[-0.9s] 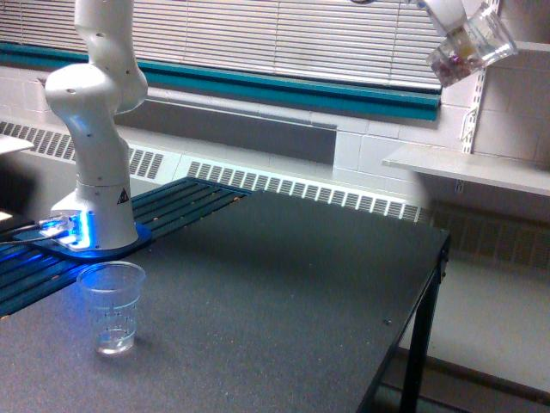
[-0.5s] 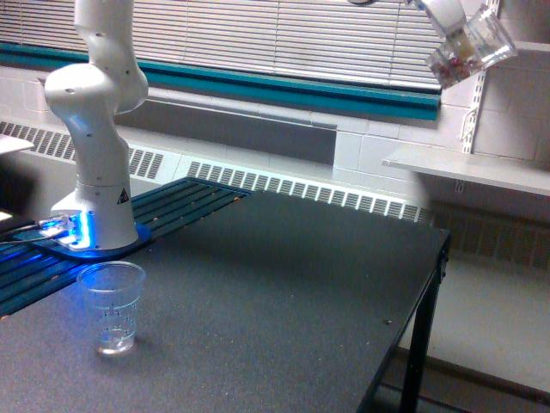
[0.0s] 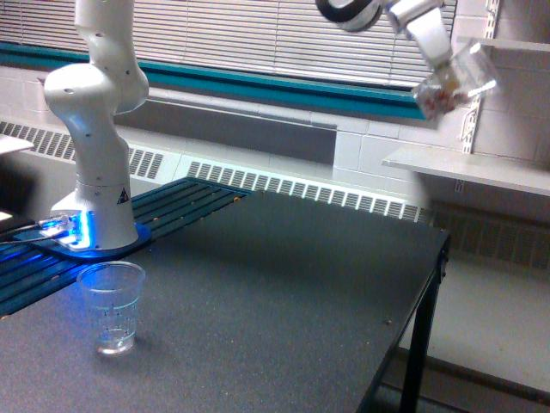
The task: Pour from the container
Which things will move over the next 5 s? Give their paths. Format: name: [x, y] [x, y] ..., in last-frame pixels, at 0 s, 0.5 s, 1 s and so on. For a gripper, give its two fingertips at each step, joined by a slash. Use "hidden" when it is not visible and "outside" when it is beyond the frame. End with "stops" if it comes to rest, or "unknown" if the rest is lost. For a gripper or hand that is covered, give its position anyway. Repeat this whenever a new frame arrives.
clear plastic cup: [455, 83] [414, 135] [364, 173] [302, 190] [248, 205] [209, 213] [178, 225] [156, 230] [150, 223] [136, 225] [121, 229]
red and white wrapped candies: [437, 100] [397, 154] [347, 192] [282, 207] [228, 217] [191, 223] [162, 232] [143, 235] [137, 229] [124, 229] [108, 230]
gripper: [454, 90]/[454, 90] [419, 149]/[420, 149] [365, 185]/[366, 185] [299, 197]/[302, 197] [242, 215]/[245, 216] [206, 213]/[210, 213] [169, 222]/[174, 223] [144, 236]/[149, 237] [140, 227]/[144, 228] [131, 224]/[136, 225] [112, 228]/[117, 229]

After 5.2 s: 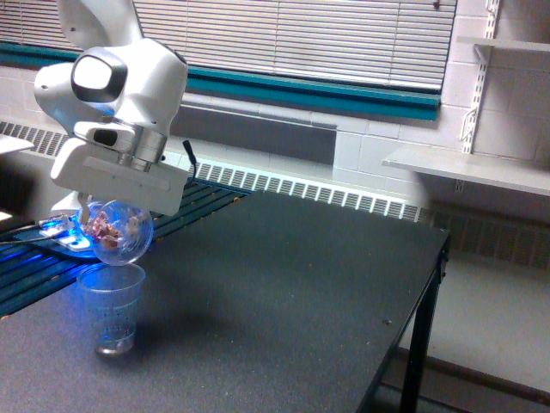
clear plastic cup: [115, 231] [104, 236] [98, 239] [100, 238] [103, 238] [102, 238] [101, 237] [100, 236] [99, 236] [100, 234] [104, 231]
red and white wrapped candies: [102, 231] [91, 235] [84, 239] [86, 240] [90, 240] [89, 240] [87, 238] [89, 244] [97, 259] [104, 282] [110, 311]
gripper: [109, 229]/[113, 230] [97, 234]/[102, 235] [87, 238]/[92, 239] [90, 237]/[95, 239] [96, 237]/[100, 239] [91, 235]/[96, 237] [91, 232]/[95, 234] [91, 233]/[95, 234] [89, 231]/[93, 233] [91, 231]/[95, 233] [93, 230]/[97, 232]

